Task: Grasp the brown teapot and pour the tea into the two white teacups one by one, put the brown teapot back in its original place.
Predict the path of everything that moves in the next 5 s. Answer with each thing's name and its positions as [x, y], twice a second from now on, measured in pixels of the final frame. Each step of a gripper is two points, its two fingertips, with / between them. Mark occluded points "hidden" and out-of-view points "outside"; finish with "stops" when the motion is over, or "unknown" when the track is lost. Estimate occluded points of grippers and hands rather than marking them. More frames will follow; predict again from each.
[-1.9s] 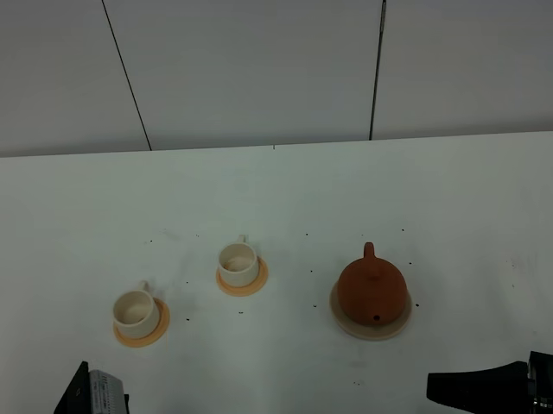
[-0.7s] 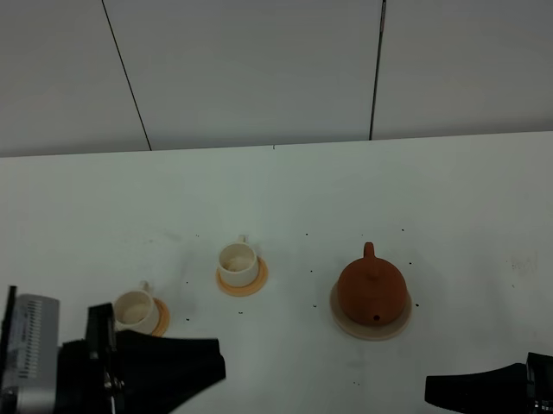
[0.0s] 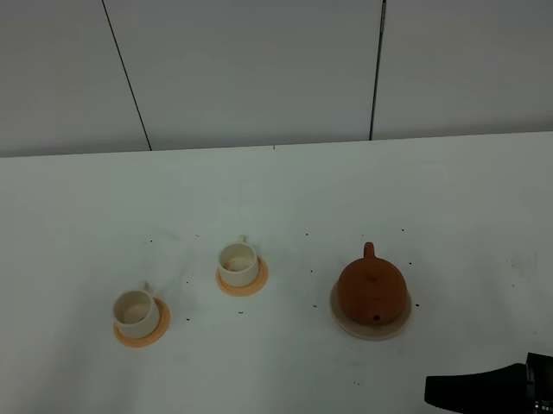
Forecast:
right gripper: [425, 393]/[427, 383] [425, 393]/[427, 383] [425, 393]/[427, 383] [425, 393]/[427, 383] [427, 393]/[428, 382] [427, 304]/[429, 294] [408, 208]/[409, 199] [396, 194]/[395, 183] [388, 205]/[386, 188] [370, 207]/[366, 185] [349, 181]/[337, 161]

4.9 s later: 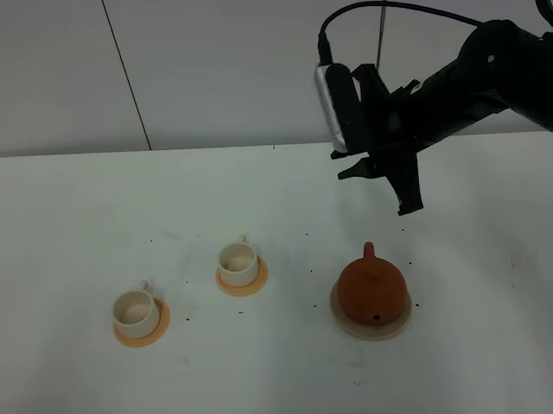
right gripper: [340, 176]/[333, 155] [397, 210]/[363, 191] [404, 213]/[363, 194] [406, 218]/[358, 197] [409, 230]/[355, 206] [406, 239]/[353, 216] [399, 248]/[348, 228] [400, 253]/[350, 232] [402, 257]/[353, 237] [404, 261]/[356, 241] [407, 263]/[361, 244]

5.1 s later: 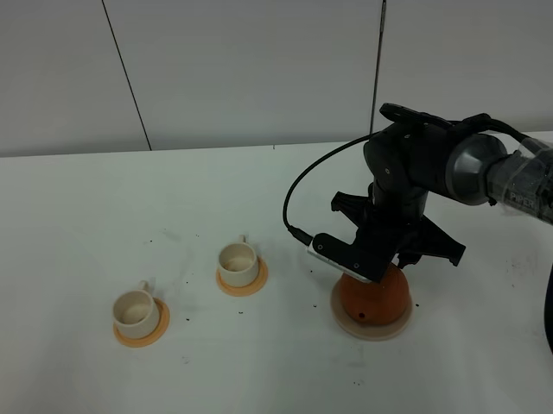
brown teapot: [374, 292] [373, 293] [372, 295] [372, 298] [369, 305] [362, 308] [354, 309] [340, 294] [320, 262] [317, 244] [325, 226]
round beige saucer: [371, 305] [370, 307] [369, 308] [369, 310] [367, 316] [365, 319] [363, 321] stops
right gripper: [408, 263]/[362, 244] [405, 265]/[370, 249] [402, 266]/[378, 255] [396, 268]/[384, 262] [391, 276]/[383, 270] [386, 279]/[378, 274] [380, 282]/[372, 276] [370, 273]/[363, 266] [359, 256]/[354, 248] [358, 248]/[356, 239] [365, 241]/[365, 232]

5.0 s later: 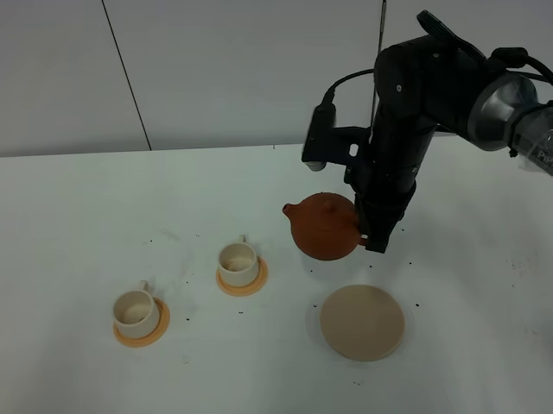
brown teapot: [325, 226] [301, 238] [252, 267] [207, 286] [177, 282] [172, 295] [180, 305] [186, 298] [186, 276] [184, 264] [186, 269]
right gripper: [365, 241]/[365, 232] [341, 252]/[342, 244] [296, 283]/[297, 273] [253, 303]/[255, 293] [221, 302]/[223, 292] [215, 315]/[217, 305] [223, 322]/[225, 313] [231, 313]/[233, 304] [232, 285]/[233, 275] [231, 268]/[231, 258] [232, 270]/[232, 261]

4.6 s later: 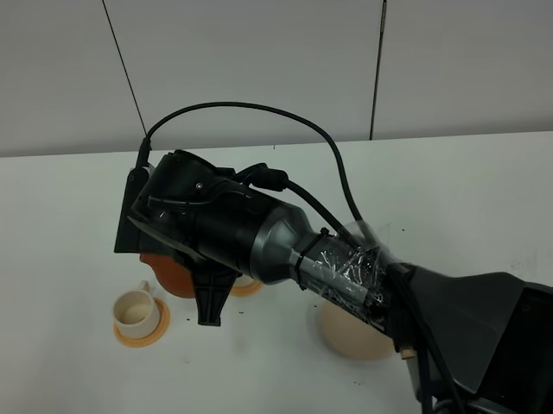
brown teapot: [184, 263] [186, 272] [187, 277] [185, 274] hidden hidden hidden [182, 274] [182, 278] [181, 273] [179, 269]
right gripper: [231, 266]/[231, 256] [233, 272]/[233, 263] [234, 276]/[233, 266] [229, 269]/[229, 259] [225, 262]/[224, 252] [223, 261]/[221, 252] [223, 262]/[221, 253] [223, 263]/[220, 255] [224, 267]/[221, 258] [222, 259]/[220, 250] [220, 254]/[217, 246]

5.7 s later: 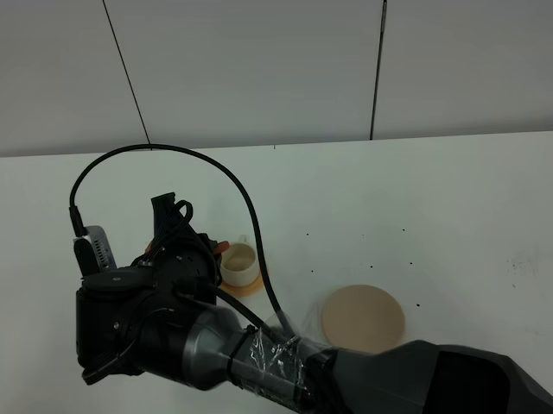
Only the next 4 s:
brown teapot: [177, 267] [176, 268] [175, 269] [174, 271] [174, 271] [175, 275] stops

